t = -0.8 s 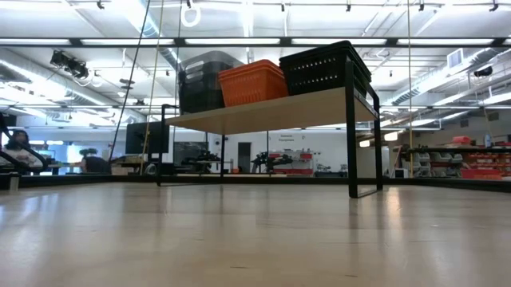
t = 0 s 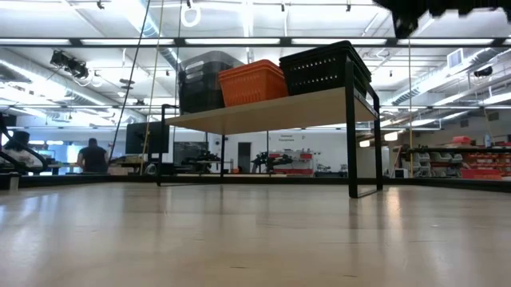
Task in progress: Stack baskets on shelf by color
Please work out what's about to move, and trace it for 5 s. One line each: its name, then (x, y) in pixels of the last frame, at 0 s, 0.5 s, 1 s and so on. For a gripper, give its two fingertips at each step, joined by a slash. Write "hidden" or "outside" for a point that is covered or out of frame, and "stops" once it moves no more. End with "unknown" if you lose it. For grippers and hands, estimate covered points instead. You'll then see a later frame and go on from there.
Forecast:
robot's left gripper: outside outside outside outside outside (179, 31)/(179, 31) (149, 42)/(149, 42) (131, 38)/(131, 38) (119, 33)/(119, 33) (106, 20)/(106, 19) (126, 42)/(125, 42)
robot's right gripper: outside (387, 44)/(380, 51) (401, 71)/(396, 75) (403, 88)/(399, 90) (401, 93)/(399, 94) (399, 94)/(397, 95) (399, 94)/(397, 95) (399, 94)/(397, 95) (399, 93)/(397, 95) (396, 93)/(394, 95) (411, 69)/(408, 71)

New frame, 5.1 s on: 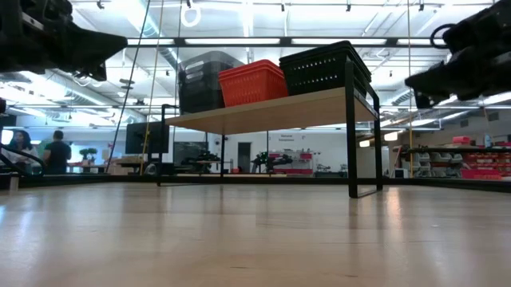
robot's right gripper: (410, 78)/(407, 79) (404, 87)/(401, 89) stops

